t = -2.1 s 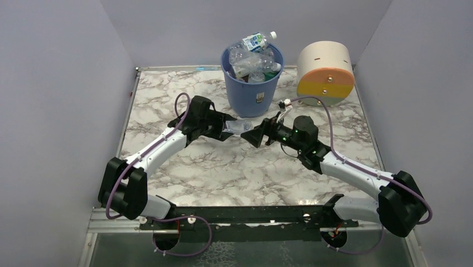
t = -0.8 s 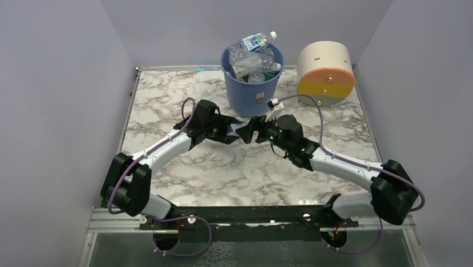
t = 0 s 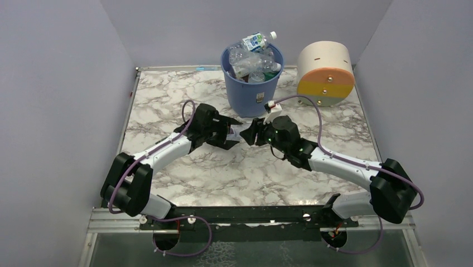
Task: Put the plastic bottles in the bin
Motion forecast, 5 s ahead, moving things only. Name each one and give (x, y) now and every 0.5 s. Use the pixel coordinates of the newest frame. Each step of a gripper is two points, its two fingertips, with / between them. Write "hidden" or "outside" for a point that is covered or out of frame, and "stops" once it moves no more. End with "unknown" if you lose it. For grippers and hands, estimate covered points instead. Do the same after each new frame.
clear bottle with purple label: (239, 133) (239, 134) (241, 132) (240, 125) (237, 96) (253, 65) (262, 61) (268, 62) (271, 65) stops
robot's left gripper: (239, 141)/(243, 124) (234, 144)/(240, 126) (227, 145)/(234, 130) (211, 142)/(220, 130) (203, 150)/(214, 139) (203, 149)/(214, 138) (203, 148)/(215, 137) (203, 145)/(217, 135) stops
robot's right gripper: (242, 132)/(250, 129) (242, 134)/(251, 131) (246, 133)/(255, 130) (243, 127)/(252, 124) (240, 97)/(250, 93) (255, 67)/(267, 63) (284, 35)/(297, 33) (277, 57)/(288, 54) (279, 60)/(290, 57) (275, 64)/(285, 62) (277, 63)/(287, 61)

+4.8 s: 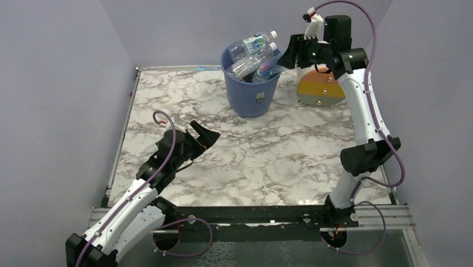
clear bottle with green label: (160, 146) (160, 146) (160, 146) (160, 146) hidden (163, 147) (164, 147) (163, 147) (166, 150) (175, 158) (191, 151)
robot's left gripper: (205, 144)/(219, 134) (206, 144)/(220, 134) (207, 144)/(221, 134) (205, 144)/(220, 134) (192, 142)/(207, 128) (171, 147)/(184, 129) (155, 157)/(163, 137) (149, 163)/(154, 142) (156, 165)/(161, 148) (170, 165)/(176, 152) (184, 155)/(191, 146)
robot's right gripper: (277, 62)/(288, 60) (277, 65)/(288, 63) (275, 70)/(288, 68) (277, 63)/(295, 61) (286, 65)/(305, 64) (290, 77)/(310, 77) (284, 91)/(301, 91) (280, 100)/(295, 99) (277, 106)/(291, 105) (275, 111)/(288, 110) (272, 118)/(284, 117)

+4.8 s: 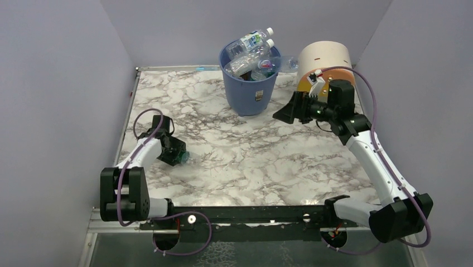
clear bottle with green label: (182, 156) (201, 144) (210, 136) (213, 140) (213, 140) (214, 140) (215, 140) (216, 138) (220, 130) (224, 127) (233, 124)
robot's left gripper: (178, 161)/(184, 151) (196, 144)/(203, 136) (211, 136)/(216, 127) (217, 144)/(221, 134) (218, 143)/(221, 132) (218, 144)/(221, 133) (218, 145)/(221, 133) (218, 145)/(221, 131) (217, 135)/(224, 118) (212, 126)/(222, 116) (205, 125)/(218, 121)
robot's right gripper: (273, 115)/(286, 114) (269, 120)/(281, 118) (251, 141)/(262, 135) (238, 148)/(250, 140) (226, 149)/(239, 141) (216, 147)/(230, 139) (213, 148)/(227, 141) (215, 148)/(227, 143) (215, 141)/(227, 136) (224, 138)/(235, 133) (235, 133)/(246, 128)

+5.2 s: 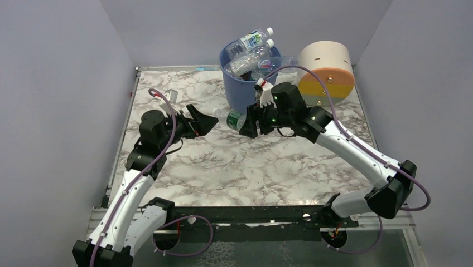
clear bottle with green label: (236, 122) (237, 130) (238, 124) (240, 127) (241, 129) (242, 129) (243, 127) (243, 124) (242, 118) (240, 113) (238, 107)
robot's left gripper: (202, 121)/(217, 119) (198, 116)/(217, 122) (208, 125)/(227, 137) (208, 125)/(226, 141) (211, 129)/(227, 148) (212, 129)/(226, 147) (216, 133)/(228, 148) (222, 132)/(234, 144) (226, 131)/(239, 140) (226, 128)/(240, 136) (223, 121)/(245, 132)
robot's right gripper: (240, 132)/(251, 127) (244, 138)/(253, 131) (242, 130)/(249, 124) (242, 136)/(247, 130) (242, 138)/(245, 133) (242, 139)/(244, 133) (242, 137)/(244, 130) (239, 136)/(243, 128) (236, 126)/(241, 119) (235, 121)/(240, 117) (235, 114)/(240, 110)

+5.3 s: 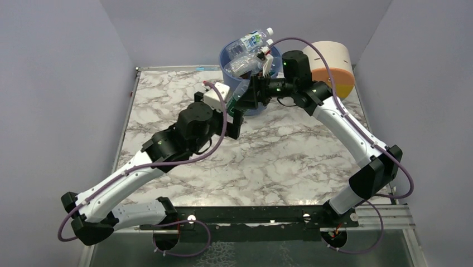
clear bottle with purple label: (275, 65) (273, 66) (271, 68) (270, 70) stops
clear bottle with green label: (237, 101) (241, 74) (247, 57) (250, 54) (254, 59) (256, 61) stops
robot's left gripper: (217, 108)/(241, 118) (189, 101)/(216, 107) (187, 107)/(214, 113) (187, 107)/(214, 112) (191, 107)/(218, 113) (192, 108)/(219, 114) (191, 108)/(218, 114) (192, 108)/(219, 114) (191, 108)/(218, 114) (195, 108)/(221, 114) (203, 109)/(229, 116)
robot's right gripper: (235, 105)/(241, 100) (242, 71)/(251, 65) (250, 47)/(263, 42) (251, 50)/(264, 45) (257, 54)/(270, 49) (255, 57)/(268, 51) (249, 61)/(262, 55) (247, 63)/(265, 55) (261, 50)/(282, 45) (271, 75)/(290, 69) (267, 85)/(283, 80)

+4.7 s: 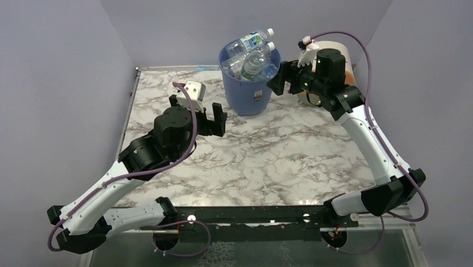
robot's left gripper: (198, 108)/(225, 114) (205, 109)/(231, 116) (209, 110)/(235, 116) (203, 111)/(228, 115) (183, 122)/(206, 121) (158, 138)/(179, 131) (155, 134)/(175, 129) (160, 129)/(180, 126) (165, 126)/(185, 126) stops
robot's right gripper: (268, 83)/(285, 78) (265, 81)/(280, 77) (262, 74)/(278, 72) (268, 83)/(287, 81) (281, 111)/(302, 111) (298, 126)/(319, 128) (304, 124)/(325, 128) (303, 122)/(323, 124) (299, 123)/(319, 122) stops

